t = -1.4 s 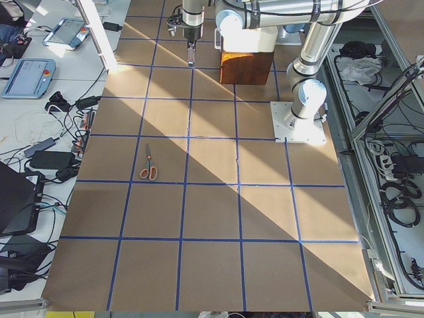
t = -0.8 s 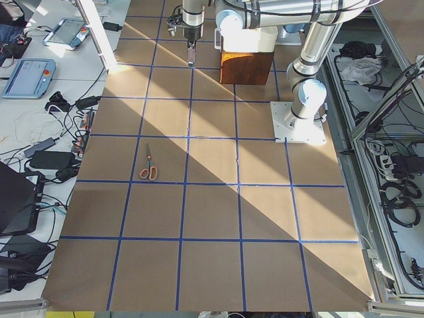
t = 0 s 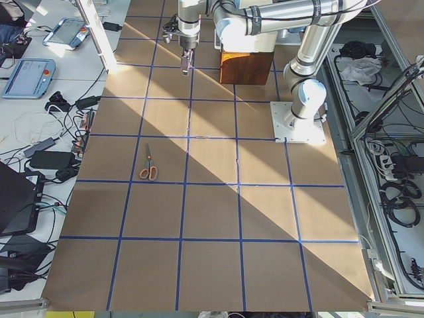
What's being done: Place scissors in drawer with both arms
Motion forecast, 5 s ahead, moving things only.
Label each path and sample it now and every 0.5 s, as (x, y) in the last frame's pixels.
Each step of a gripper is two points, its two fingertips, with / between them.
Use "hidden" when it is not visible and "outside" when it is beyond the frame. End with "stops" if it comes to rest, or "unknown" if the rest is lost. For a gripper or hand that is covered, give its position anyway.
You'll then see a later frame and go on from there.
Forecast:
wooden drawer with white handle: (237, 43) (237, 43) (237, 43) (237, 43) (237, 43) (237, 43) (237, 43) (236, 43) (234, 43) (230, 43) (225, 43)
robot's left gripper: (186, 75)/(190, 61) (181, 86)/(188, 73) (176, 107)/(187, 94) (169, 130)/(183, 117) (159, 143)/(177, 134) (150, 152)/(169, 145) (147, 157)/(166, 152) (145, 161)/(163, 157) (145, 164)/(163, 159) (145, 165)/(160, 161) (145, 166)/(159, 162)
robot's right gripper: (208, 16)/(195, 12) (210, 28)/(195, 30) (212, 34)/(197, 38) (216, 36)/(201, 41) (218, 38)/(204, 43) (219, 39)/(205, 44) (219, 42)/(205, 47) (217, 43)/(202, 47) (215, 43)/(200, 47) (211, 43)/(196, 47) (206, 45)/(191, 48)

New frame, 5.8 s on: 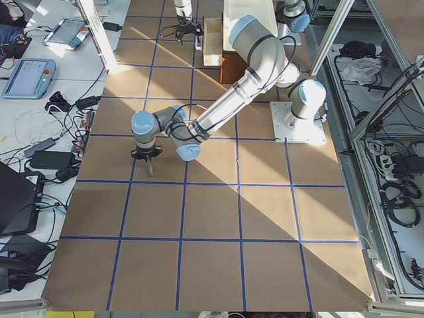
orange-handled scissors: (149, 163) (147, 155) (146, 136) (150, 120) (154, 106) (158, 93) (163, 81) (171, 66) (182, 53) (194, 42) (198, 42)
wooden drawer with white handle: (218, 43) (213, 43) (210, 43) (209, 43) (207, 43) stops
robot's left gripper: (147, 161)/(150, 160) (144, 154)/(147, 154) (144, 134)/(147, 134) (148, 112)/(151, 111) (153, 101)/(155, 101) (155, 93)/(158, 92) (161, 81)/(164, 81) (170, 67)/(172, 67) (181, 49)/(183, 49) (194, 41)/(197, 41) (199, 42)/(202, 42)
robot's right gripper: (199, 43)/(184, 46) (194, 42)/(179, 44) (192, 43)/(177, 45) (190, 43)/(175, 45) (188, 42)/(172, 44) (186, 43)/(171, 45) (185, 36)/(170, 37) (188, 12)/(172, 10) outside outside outside

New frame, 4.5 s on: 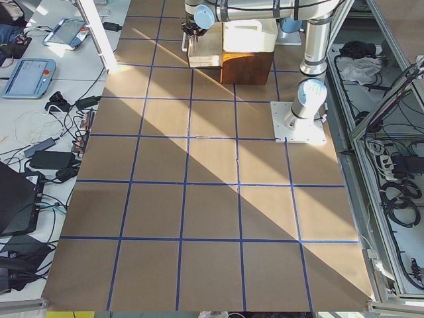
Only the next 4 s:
orange-handled scissors: (194, 42) (198, 42) (202, 43) (205, 47) (209, 50) stops
robot's left gripper: (194, 41)/(197, 41) (199, 42)/(201, 42) (200, 43)/(203, 43) (201, 45)/(204, 45) (197, 41)/(211, 39) (197, 36)/(212, 29) (189, 38)/(198, 26) (181, 51)/(185, 37) (182, 62)/(183, 49)

